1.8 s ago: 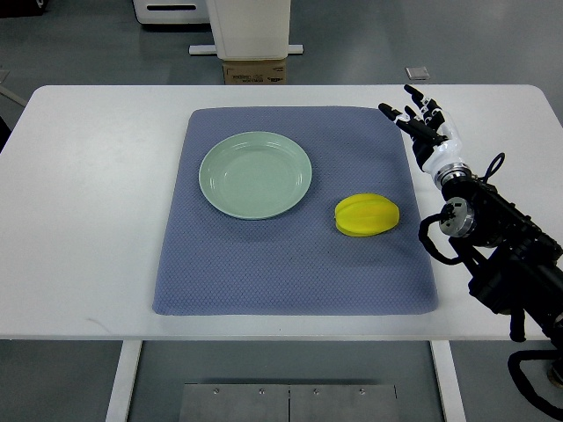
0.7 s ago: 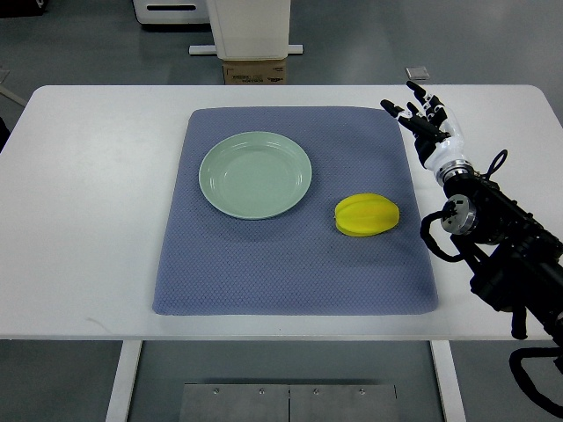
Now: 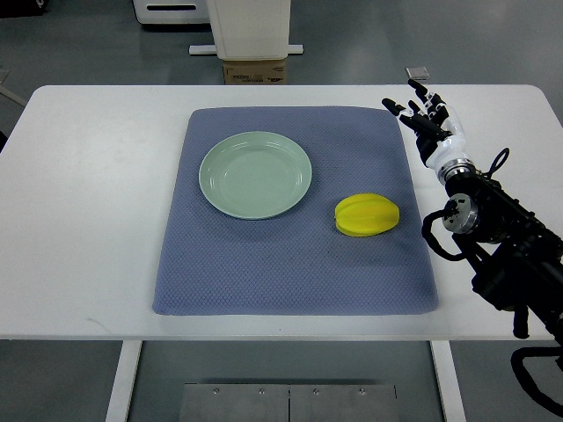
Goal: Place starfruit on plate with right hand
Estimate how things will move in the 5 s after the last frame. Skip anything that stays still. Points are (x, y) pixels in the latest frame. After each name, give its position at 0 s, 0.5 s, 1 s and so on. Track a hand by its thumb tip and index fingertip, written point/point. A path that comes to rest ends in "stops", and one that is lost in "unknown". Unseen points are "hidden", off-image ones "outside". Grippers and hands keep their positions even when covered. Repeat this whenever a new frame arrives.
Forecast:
right robot hand: (383, 100)/(409, 81) (380, 101)/(407, 81) (374, 109)/(397, 82) (351, 144)/(364, 104) (335, 187)/(335, 137) (335, 218)/(324, 166) (342, 231)/(327, 179) (347, 237)/(329, 186) (351, 243)/(330, 194) (355, 246)/(334, 198) (354, 242)/(336, 201)

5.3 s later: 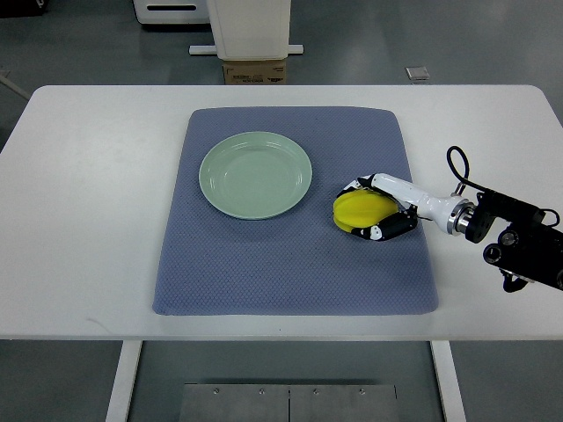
yellow starfruit: (365, 211) (340, 155) (317, 128) (296, 141) (283, 153) (281, 164) (279, 175) (278, 182) stops
right robot hand: (351, 231)/(337, 197) (325, 176)/(312, 140) (301, 148)/(291, 111) (279, 160)/(272, 124) (267, 172)/(261, 135) (269, 185)/(261, 143) (270, 197)/(261, 152) (273, 199)/(263, 151) (278, 183)/(269, 134) (297, 146)/(298, 99) (334, 106)/(351, 72)

